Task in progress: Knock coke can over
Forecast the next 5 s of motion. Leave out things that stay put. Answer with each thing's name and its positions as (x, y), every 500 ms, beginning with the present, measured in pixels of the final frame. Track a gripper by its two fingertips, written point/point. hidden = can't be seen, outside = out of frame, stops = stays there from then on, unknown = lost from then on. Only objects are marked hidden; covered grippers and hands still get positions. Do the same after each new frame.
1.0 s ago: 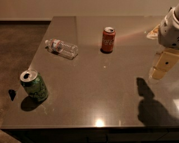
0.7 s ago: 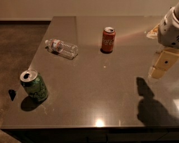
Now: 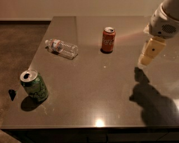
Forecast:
red Coca-Cola can: (108, 40) (108, 40) (108, 40) (108, 40) (108, 40) (108, 40) (108, 40) (109, 39) (111, 37) (114, 36) (115, 38)
robot gripper: (141, 67)/(144, 31) (133, 55)/(142, 26) (125, 46)/(137, 22) (117, 42)/(129, 22) (111, 42)/(123, 24) (107, 43)/(117, 26) (104, 44)/(112, 28) (105, 40)/(109, 32) (107, 38)/(110, 32) (110, 38)/(112, 32) (112, 41)/(113, 34)

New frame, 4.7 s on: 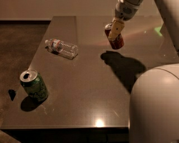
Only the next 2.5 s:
red Coca-Cola can: (114, 36) (115, 39) (115, 43) (113, 47) (108, 50) (108, 50)
robot gripper: (111, 39)/(112, 32) (113, 43)/(113, 35) (113, 48)/(113, 39) (114, 53)/(110, 40) (117, 59)/(105, 37) (121, 64)/(106, 37)

